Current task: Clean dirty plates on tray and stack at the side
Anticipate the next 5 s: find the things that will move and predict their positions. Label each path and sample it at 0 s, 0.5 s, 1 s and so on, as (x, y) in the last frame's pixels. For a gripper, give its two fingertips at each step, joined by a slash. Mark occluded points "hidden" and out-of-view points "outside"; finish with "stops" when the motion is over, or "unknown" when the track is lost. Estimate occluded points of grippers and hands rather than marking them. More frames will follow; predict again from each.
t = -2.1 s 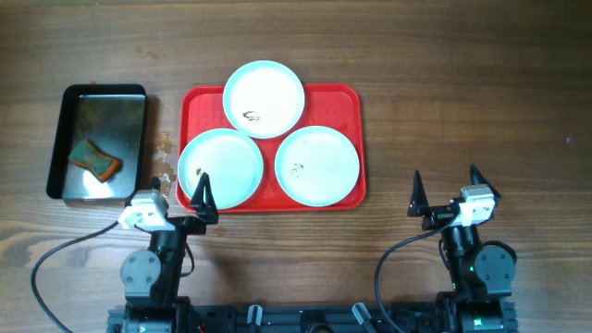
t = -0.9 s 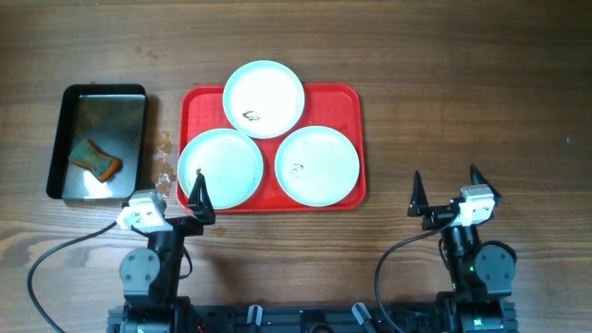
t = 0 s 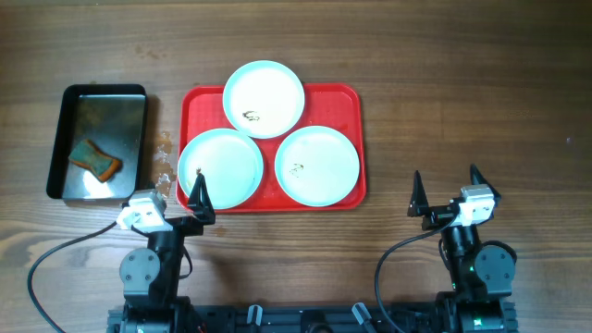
robot's left gripper: (152, 182)/(198, 177) (153, 184)/(198, 178) (142, 150)/(192, 141) (165, 151)/(212, 142) (170, 157)/(216, 147) (137, 172)/(180, 146) (116, 201)/(137, 166) (84, 198)/(94, 163) (80, 178)/(90, 152) (88, 175)/(97, 150) (86, 173)/(96, 143)

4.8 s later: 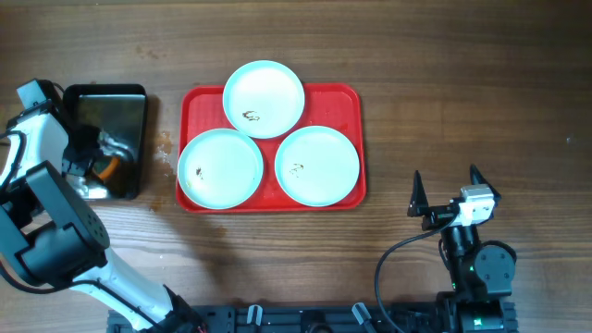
green and orange sponge: (98, 161) (99, 163) (97, 162) (98, 163) (99, 164) (99, 164) (98, 164) (100, 158) (116, 140) (128, 132) (127, 130)
robot's left gripper: (91, 157)/(91, 157) (87, 173)/(97, 146) (95, 166)/(98, 158) (89, 170)/(99, 141) (88, 165)/(97, 141) (88, 163)/(96, 141) (91, 167)/(95, 148) (90, 161)/(90, 160) (116, 132)/(116, 132) (133, 124)/(133, 124) (127, 120)/(127, 120)

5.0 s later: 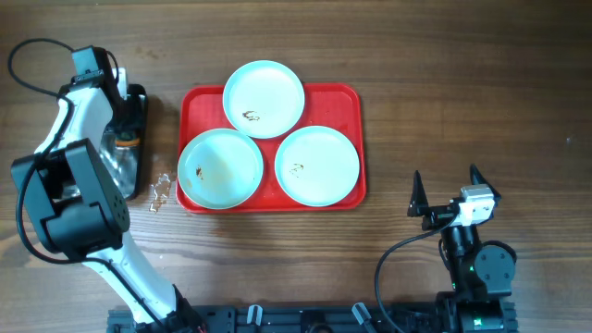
green and orange sponge: (127, 130) (128, 130) (130, 128) (132, 125) (127, 120) (122, 123) (135, 124) (206, 118) (234, 123) (238, 124) (250, 125)
black water pan: (97, 142) (97, 142) (106, 140) (115, 138) (121, 136) stops
robot's left gripper: (127, 120)/(127, 120) (134, 121)/(134, 121) (160, 111)/(160, 111) (113, 127)/(113, 127) (123, 109)/(123, 109) (117, 117)/(117, 117) (122, 120)/(122, 120) (206, 110)/(206, 110) (233, 115)/(233, 115) (236, 115)/(236, 115) (250, 117)/(250, 117)
robot's right gripper: (418, 172)/(469, 166) (418, 172)/(470, 166) (418, 172)/(470, 166) (418, 172)/(470, 166) (418, 172)/(470, 166) (418, 172)/(469, 166) (403, 167)/(452, 151) (353, 173)/(382, 181) (351, 166)/(388, 179) (320, 168)/(348, 176) (319, 173)/(345, 184)

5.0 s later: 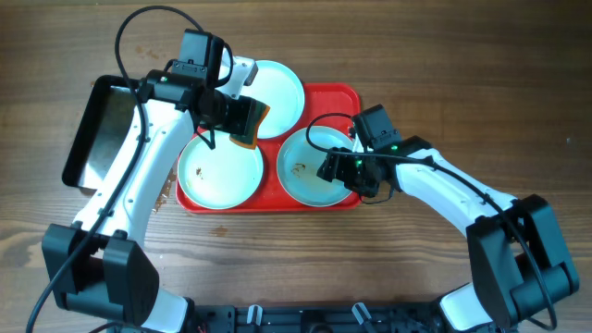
green and orange sponge: (250, 125) (250, 125) (250, 125) (250, 125) (262, 129) (278, 135) (293, 140) (301, 147) (308, 154) stops
robot's left gripper: (250, 117)/(250, 117) (250, 116)/(250, 116) (250, 116)/(250, 116) (250, 116)/(250, 116) (250, 116)/(250, 116) (249, 118)/(249, 118) (281, 122)/(281, 122) (311, 153)/(312, 153) (284, 139)/(298, 145) (289, 149)/(299, 160) (299, 135)/(309, 145)
robot's right gripper: (319, 173)/(345, 184) (333, 166)/(360, 177) (333, 169)/(356, 181) (331, 164)/(355, 176) (342, 170)/(363, 180) (340, 177)/(357, 186) (347, 184)/(348, 185) (348, 186)/(348, 186) stops

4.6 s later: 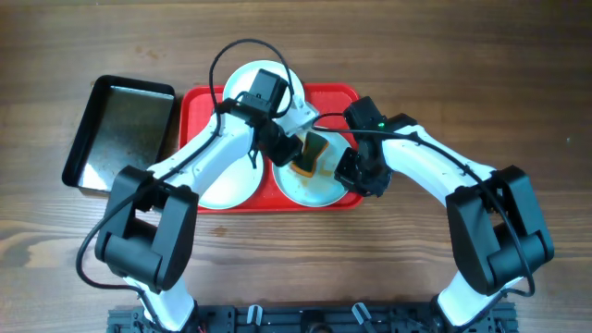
green and orange sponge: (309, 154) (309, 155) (310, 155) (310, 155) (310, 155) (310, 155) (309, 155) (326, 162) (321, 169) (303, 163) (317, 173)
robot's left gripper: (290, 144)/(300, 156) (301, 136)/(311, 146) (306, 147)/(315, 156) (308, 142)/(317, 151) (312, 142)/(321, 152) (312, 148)/(322, 157) (312, 152)/(315, 154) (337, 158)/(337, 158) (332, 170)/(332, 170) (288, 153)/(288, 153) (317, 165)/(317, 166)

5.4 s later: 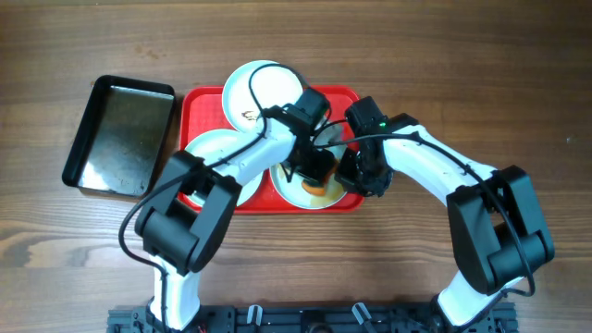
green and orange sponge: (320, 175) (290, 154) (293, 135) (240, 130) (218, 129) (217, 129) (195, 125) (182, 121) (182, 119) stops
pale blue plate: (312, 169) (310, 168) (310, 169) (311, 159) (326, 150) (347, 126) (342, 126) (348, 114) (359, 74) (353, 44) hidden
robot's left gripper: (324, 174)/(324, 174) (291, 151)/(291, 151) (296, 130)/(296, 130) (245, 116)/(245, 116) (218, 123)/(218, 123) (219, 123)/(219, 123) (193, 119)/(193, 119) (181, 118)/(181, 118) (181, 114)/(181, 114) stops
robot's right gripper: (347, 190)/(348, 190) (346, 190)/(347, 190) (346, 189)/(346, 189) (344, 183)/(345, 183) (371, 157)/(372, 157) (388, 135)/(389, 135) (388, 115)/(389, 115) (383, 109)/(384, 109) (388, 47)/(389, 47) (355, 40)/(356, 40) (317, 96)/(317, 96)

